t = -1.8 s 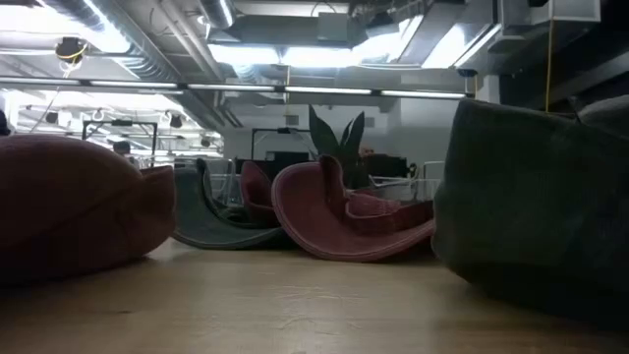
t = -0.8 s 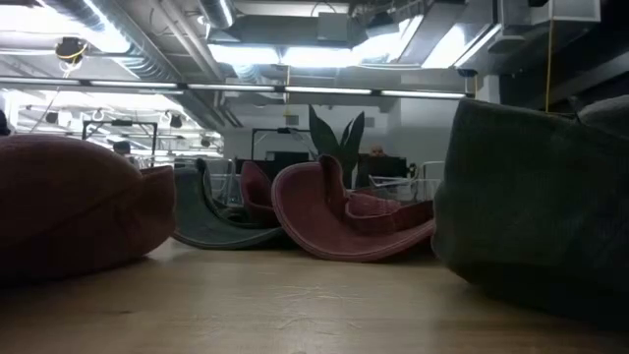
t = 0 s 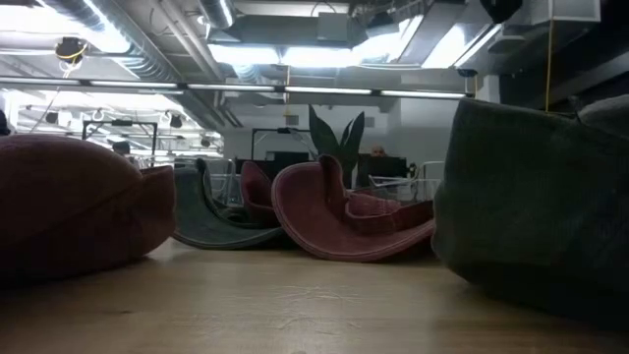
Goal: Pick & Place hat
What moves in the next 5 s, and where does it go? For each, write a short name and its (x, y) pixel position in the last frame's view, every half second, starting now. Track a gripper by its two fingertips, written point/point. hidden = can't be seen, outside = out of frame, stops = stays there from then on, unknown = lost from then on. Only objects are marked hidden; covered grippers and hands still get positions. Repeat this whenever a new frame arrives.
red baseball cap: (366, 209) (366, 209) (366, 209) (366, 209) (366, 209) (366, 209) (365, 209) (365, 209) (365, 209) (391, 211) (415, 215)
robot's right gripper: outside (473, 39)/(469, 43) (509, 53)/(505, 60) (553, 65)/(552, 74) (536, 113)/(536, 116) (530, 156)/(521, 166) (493, 212)/(465, 205) (477, 228)/(453, 222) (490, 255)/(472, 253) (519, 245)/(518, 245) (541, 230)/(538, 230)

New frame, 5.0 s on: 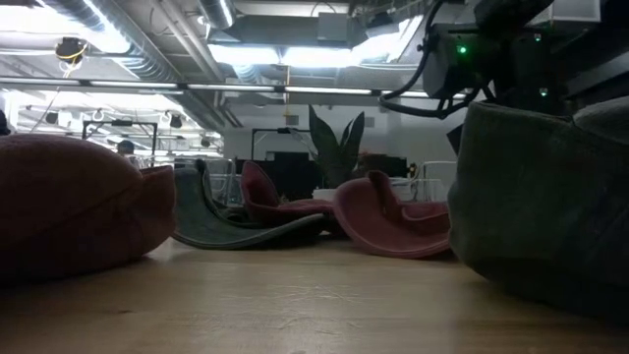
red baseball cap: (415, 215) (425, 216) (425, 216) (425, 216) (412, 197) (386, 171) (379, 170) (385, 185) (391, 200) (394, 204) (395, 204)
dark green baseball cap: hidden hidden hidden hidden (501, 143) (459, 96) (411, 76) (378, 94) (345, 113) (350, 144) (362, 159)
grey-green baseball cap: (234, 208) (234, 208) (234, 208) (234, 208) (234, 208) (234, 208) (231, 209) (226, 210) (220, 211) stops
red baseball cap: (300, 205) (300, 205) (300, 205) (300, 205) (300, 205) (300, 205) (295, 205) (287, 207) (278, 208) stops
robot's right gripper: (541, 230)/(538, 230) (553, 231)/(550, 231) (556, 231)/(553, 231) (572, 223)/(571, 223) (543, 134)/(543, 134) (436, 6)/(436, 7) outside (299, 24)/(299, 24) (315, 68)/(316, 69) (385, 91)/(383, 109) (437, 23)/(438, 81)

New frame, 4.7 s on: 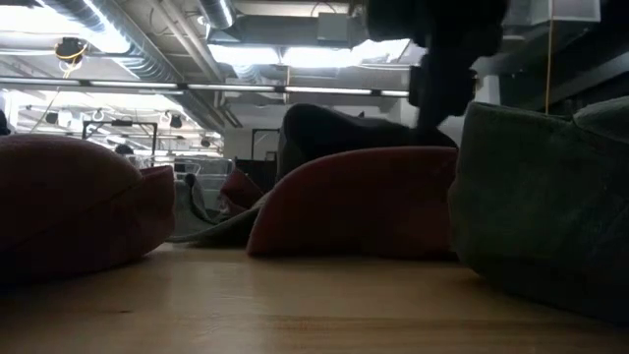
red baseball cap: (395, 204) (395, 204) (395, 204) (395, 204) (397, 204) (404, 207) stops
dark green baseball cap: (362, 159) (362, 159) (362, 161) (359, 167) (354, 169) (333, 161) (325, 109) (361, 69) (408, 71) (434, 96) (429, 115)
robot's right gripper: (424, 81)/(420, 116) (430, 21)/(447, 79) (409, 72)/(438, 121) (360, 106)/(397, 155) (384, 168)/(426, 209) (364, 134)/(373, 148) (340, 16)/(340, 17) outside (402, 22)/(402, 22) (421, 57)/(421, 58) (408, 78)/(409, 78)

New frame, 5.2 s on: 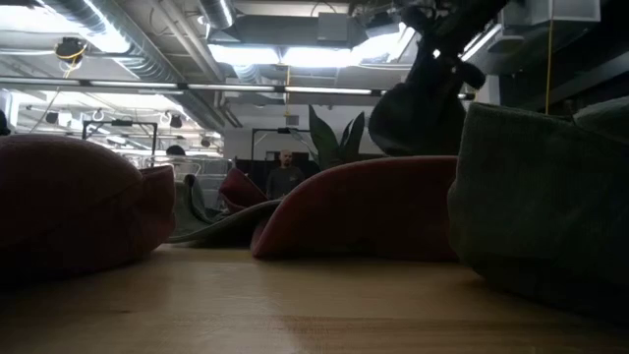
dark green baseball cap: (425, 122) (429, 131) (440, 131) (447, 130) (456, 123) (451, 129) (429, 151) (406, 173) (401, 177) stops
robot's right gripper: (402, 84)/(403, 85) (410, 93)/(410, 94) (416, 73)/(417, 74) (420, 76)/(421, 77) (427, 80)/(427, 81) (429, 83)/(430, 85) (429, 78)/(435, 96) (432, 54)/(438, 80) (434, 32)/(431, 61) (453, 22)/(445, 64) (512, 10)/(516, 68)

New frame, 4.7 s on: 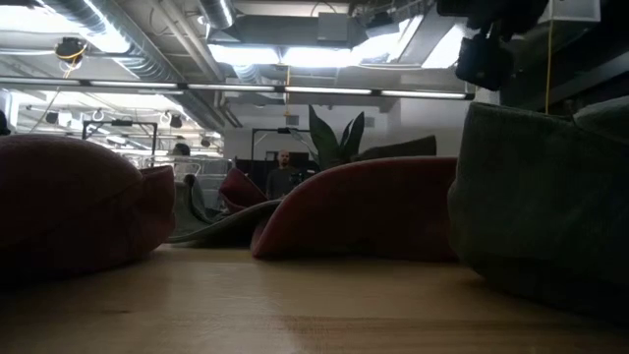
dark green baseball cap: (564, 210) (564, 210) (564, 210) (564, 210) (564, 210) (564, 210) (564, 210) (564, 210) (564, 210) (564, 210) (574, 191)
robot's right gripper: (472, 15)/(460, 63) outside/(573, 60) outside outside outside outside outside outside outside outside outside

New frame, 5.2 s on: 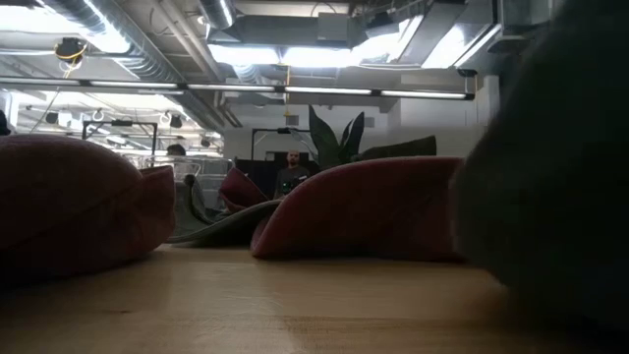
red baseball cap: (407, 208) (407, 208) (407, 208) (407, 208) (384, 209) (381, 217) stops
dark green baseball cap: (578, 183) (555, 177) (521, 84) (476, 96) (424, 113) (475, 133) (535, 161) (533, 195) stops
robot's right gripper: outside outside outside (517, 88)/(515, 90) (444, 98)/(442, 99) (500, 127)/(497, 128) (539, 141)/(531, 144) (542, 152)/(518, 162) (545, 91)/(531, 122) outside outside

